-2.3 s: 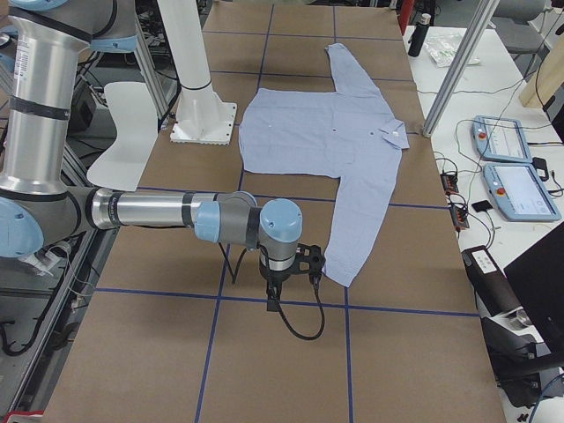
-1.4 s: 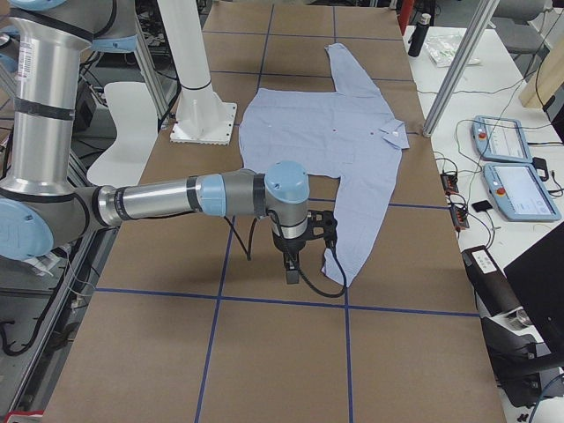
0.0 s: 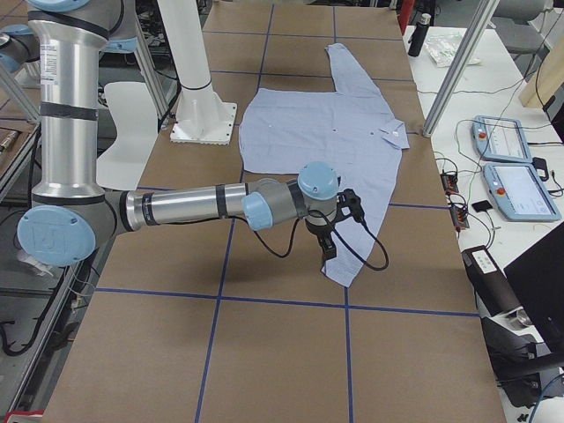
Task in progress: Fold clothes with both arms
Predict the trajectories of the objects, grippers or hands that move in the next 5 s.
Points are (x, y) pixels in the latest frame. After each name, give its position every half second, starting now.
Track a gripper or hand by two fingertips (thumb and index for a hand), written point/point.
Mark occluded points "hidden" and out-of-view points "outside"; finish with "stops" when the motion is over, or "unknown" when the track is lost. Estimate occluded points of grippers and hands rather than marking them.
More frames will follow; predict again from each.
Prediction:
robot's right gripper: (316, 227)/(327, 253) (323, 246)/(328, 273) (323, 264)/(324, 288) (330, 262)/(330, 277) (332, 262)/(332, 277) (332, 262)/(332, 277) (332, 265)/(332, 275) (334, 264)/(334, 264) (329, 269)/(329, 272) (329, 264)/(329, 282) (333, 264)/(332, 278)

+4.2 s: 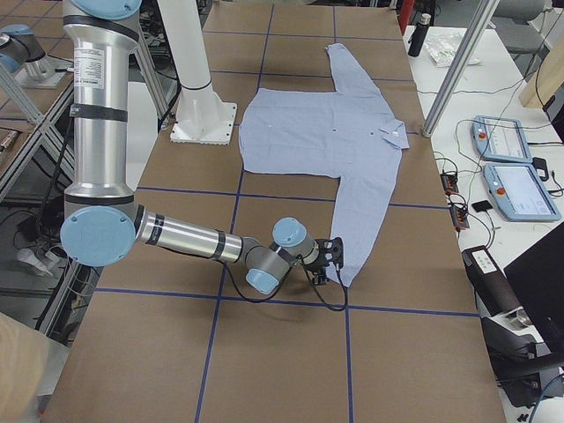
light blue shirt: (330, 145) (330, 145) (330, 145) (330, 145) (330, 143) (328, 138) (327, 132) (325, 127) stops
hand on the left: outside outside outside outside (24, 224)/(12, 231) (41, 213)/(32, 220) (62, 225)/(54, 231) (81, 235)/(73, 241) (88, 210)/(81, 219) (94, 185)/(89, 196) outside
hand on the right: outside outside outside outside (63, 232)/(72, 237) (67, 212)/(79, 217) (80, 232)/(89, 238) (93, 253)/(99, 259) (93, 231)/(99, 238) (93, 208)/(99, 216) (95, 207)/(100, 215)
robot's right gripper: (327, 268)/(327, 278) (332, 264)/(331, 280) (332, 264)/(331, 278) (333, 265)/(333, 272) (337, 254)/(337, 255) (355, 189)/(355, 190) (360, 119)/(360, 119) (363, 93)/(363, 94) (352, 91)/(352, 93) (352, 76)/(348, 87) (351, 78)/(346, 89)

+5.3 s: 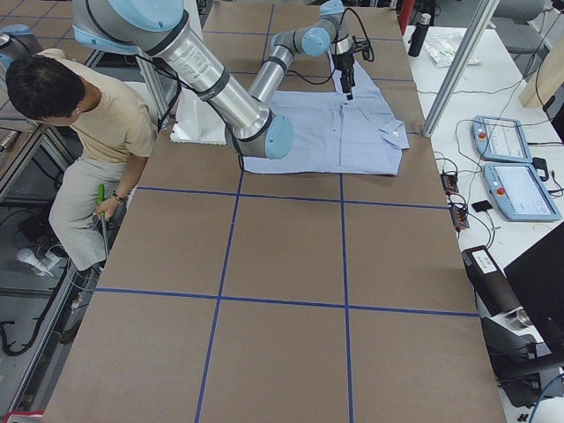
robot's left gripper: outside (330, 4)/(327, 11) (334, 21)/(333, 26) (335, 41)/(335, 44) (332, 43)/(332, 47) (332, 44)/(332, 47) (331, 45)/(331, 48) (330, 47)/(330, 50) stops
robot's right gripper: (352, 88)/(350, 100) (344, 120)/(350, 136) (329, 155)/(336, 176) (323, 165)/(331, 187) stops

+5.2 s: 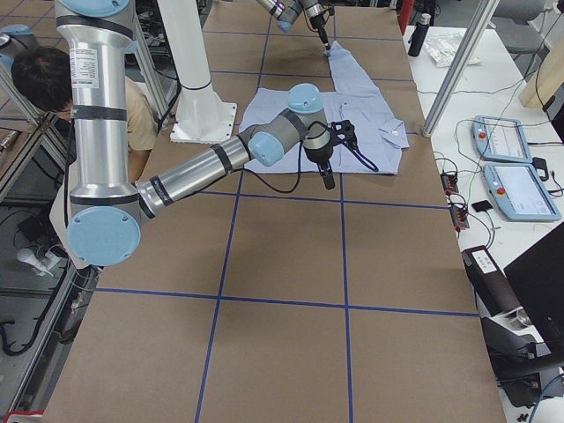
robot's left gripper: (329, 51)/(329, 51) (336, 48)/(336, 48) (342, 66)/(342, 66) (344, 101)/(344, 101) (338, 122)/(338, 122) (332, 134)/(333, 136) (326, 132)/(331, 141) (319, 111)/(320, 120) (299, 84)/(297, 91) (278, 78)/(277, 86) (263, 82)/(263, 91)
robot's right gripper: (324, 166)/(331, 188) (324, 166)/(331, 188) (324, 168)/(331, 190) (324, 170)/(331, 192) (325, 170)/(331, 193) (325, 171)/(332, 193) (327, 167)/(332, 190) (314, 143)/(316, 164) (280, 128)/(279, 147) (261, 126)/(258, 145) (260, 127)/(257, 145)

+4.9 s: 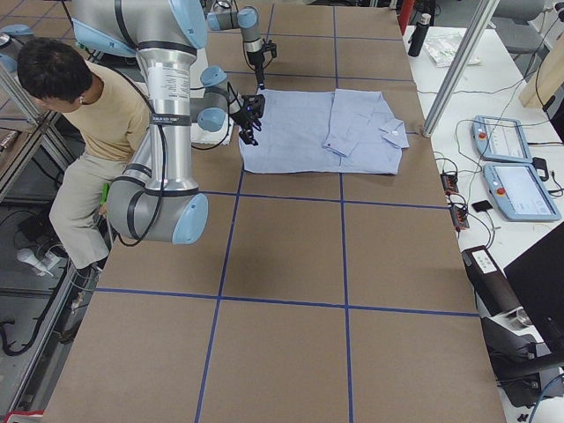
robot's right gripper: (260, 127)/(257, 145) (259, 127)/(257, 145) (259, 126)/(257, 145) (259, 127)/(256, 145) (259, 127)/(256, 145) (257, 134)/(254, 152) (254, 157)/(251, 175) (250, 166)/(248, 179) (249, 164)/(247, 174) (248, 165)/(246, 174) (246, 167)/(245, 173)

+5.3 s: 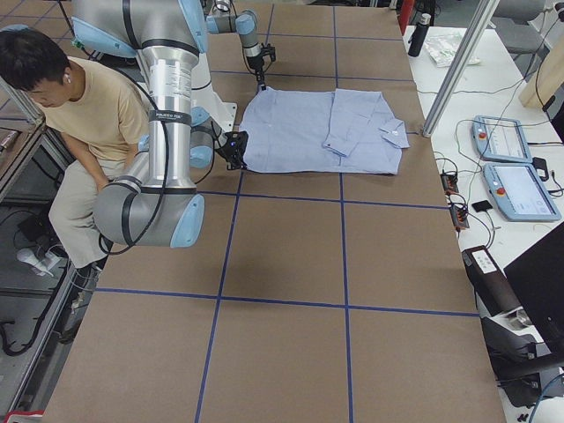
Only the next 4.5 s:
light blue shirt: (322, 132) (314, 126) (306, 121) (302, 118) (306, 122) (313, 124) (320, 126) (325, 128) stops
robot's left gripper: (265, 91)/(265, 91) (264, 87)/(264, 88) (254, 64)/(254, 64) (245, 43)/(245, 43) (279, 53)/(279, 53) (313, 46)/(313, 46) (333, 63)/(333, 63) (341, 80)/(341, 80) (342, 86)/(342, 86) (345, 81)/(344, 88)
robot's right gripper: (246, 167)/(245, 170) (247, 161)/(247, 161) (238, 125)/(238, 125) (234, 109)/(234, 109) (268, 113)/(268, 114) (305, 119)/(305, 119) (325, 123)/(325, 123) (340, 138)/(340, 138) (350, 152)/(350, 152) (354, 143)/(353, 149)

